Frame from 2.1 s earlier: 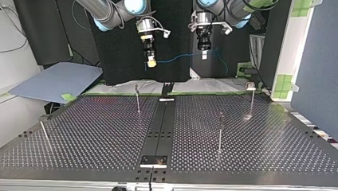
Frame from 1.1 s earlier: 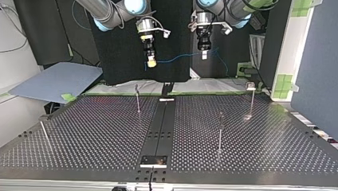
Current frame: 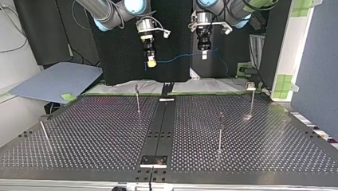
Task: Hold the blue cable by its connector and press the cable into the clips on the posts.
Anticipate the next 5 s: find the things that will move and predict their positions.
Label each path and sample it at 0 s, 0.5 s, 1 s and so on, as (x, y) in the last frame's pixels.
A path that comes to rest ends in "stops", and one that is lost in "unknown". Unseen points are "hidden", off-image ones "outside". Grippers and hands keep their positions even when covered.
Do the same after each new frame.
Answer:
blue cable with connector: (196, 54) (196, 54) (196, 54) (197, 54) (197, 53) (198, 53) (198, 54) (199, 53) (200, 47) stops
robot's left gripper: (204, 58) (204, 58) (204, 58) (204, 58) (204, 58) (210, 59) (220, 59) (219, 58) (217, 57) (219, 57) (215, 58)
robot's right gripper: (152, 63) (152, 63) (152, 63) (152, 62) (153, 58) (153, 58) (153, 58) (151, 62) (156, 64) (159, 71) (159, 74)

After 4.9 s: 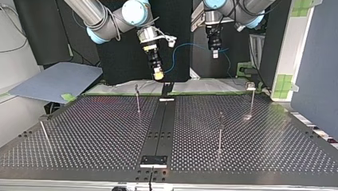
blue cable with connector: (200, 47) (199, 53) (196, 61) (196, 59) (196, 59) (198, 62) (201, 65) (205, 74) (213, 82) (219, 91) (222, 98)
robot's left gripper: (216, 57) (215, 68) (209, 75) (208, 70) (209, 69) (207, 66) (210, 73) (219, 79) (234, 88) (246, 101) (250, 109)
robot's right gripper: (159, 74) (159, 75) (159, 79) (158, 87) (157, 88) (158, 89) (165, 84) (169, 89) (169, 93) (173, 99) (172, 103)

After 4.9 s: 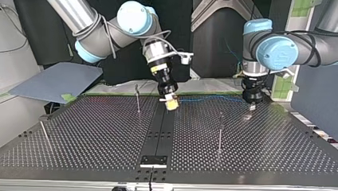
blue cable with connector: (223, 97) (219, 99) (217, 102) (217, 106) (216, 111) (215, 116) (215, 114) (216, 114) (214, 111) (213, 108) (215, 111)
robot's left gripper: (253, 109) (245, 106) (247, 107) (245, 111) (244, 121) (241, 122) (243, 123) (244, 126) (240, 120) (233, 114) (239, 119)
robot's right gripper: (173, 102) (169, 106) (162, 110) (161, 113) (159, 115) (157, 119) (161, 118) (164, 116) (164, 115) stops

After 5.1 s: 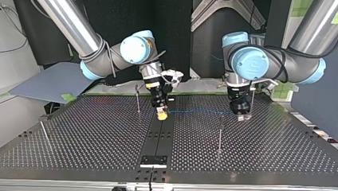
blue cable with connector: (215, 111) (216, 111) (216, 110) (215, 110) (214, 112) (213, 112) (213, 116) (212, 120) (212, 119) (212, 119) (212, 115)
robot's left gripper: (241, 120) (252, 121) (246, 121) (242, 120) (240, 126) (239, 129) (241, 135) (239, 133) (238, 129) (238, 128) (240, 116)
robot's right gripper: (164, 113) (162, 113) (162, 114) (160, 117) (159, 120) (155, 122) (151, 126) (147, 127) (148, 126) (150, 125) (151, 124)

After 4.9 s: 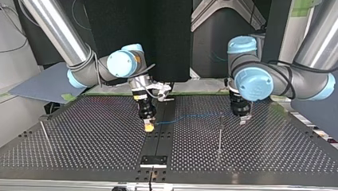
robot's left gripper: (240, 118) (237, 108) (229, 106) (227, 108) (226, 108) (225, 109) (223, 111) (213, 110) (211, 108) (206, 105) (207, 108)

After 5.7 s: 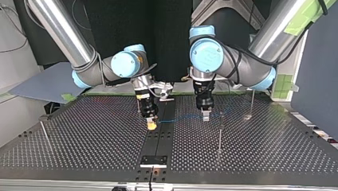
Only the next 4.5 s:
blue cable with connector: (211, 116) (211, 116) (211, 116) (211, 117) (210, 117) (208, 116) (204, 113) (200, 110) (197, 105) (194, 101)
robot's left gripper: (206, 116) (204, 121) (203, 123) (202, 123) (203, 127) (196, 124) (184, 114) (177, 105) (171, 96) (161, 87)
robot's right gripper: (153, 123) (154, 122) (154, 122) (154, 122) (154, 121) (151, 112) (139, 103) (134, 94) (131, 84) (126, 80)

